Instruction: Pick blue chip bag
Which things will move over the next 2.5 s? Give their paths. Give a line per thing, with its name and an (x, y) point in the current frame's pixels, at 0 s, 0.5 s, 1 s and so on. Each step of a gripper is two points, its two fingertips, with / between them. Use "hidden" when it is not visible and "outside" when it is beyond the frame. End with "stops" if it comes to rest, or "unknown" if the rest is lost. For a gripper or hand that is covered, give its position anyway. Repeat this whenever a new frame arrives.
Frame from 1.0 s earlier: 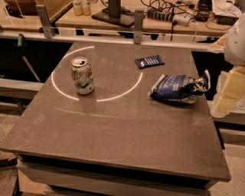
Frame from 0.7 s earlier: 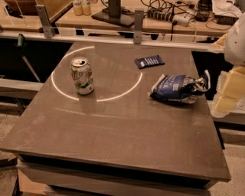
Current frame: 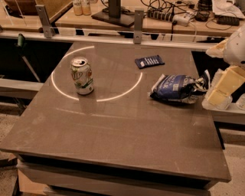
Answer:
blue chip bag: (180, 88) (179, 88) (178, 88) (172, 83) (167, 71) (164, 59)
robot gripper: (207, 52)/(206, 106) (191, 59)/(191, 104) (176, 67)/(180, 103) (167, 71)/(170, 95) (162, 58)/(165, 80) (158, 46)/(162, 68)

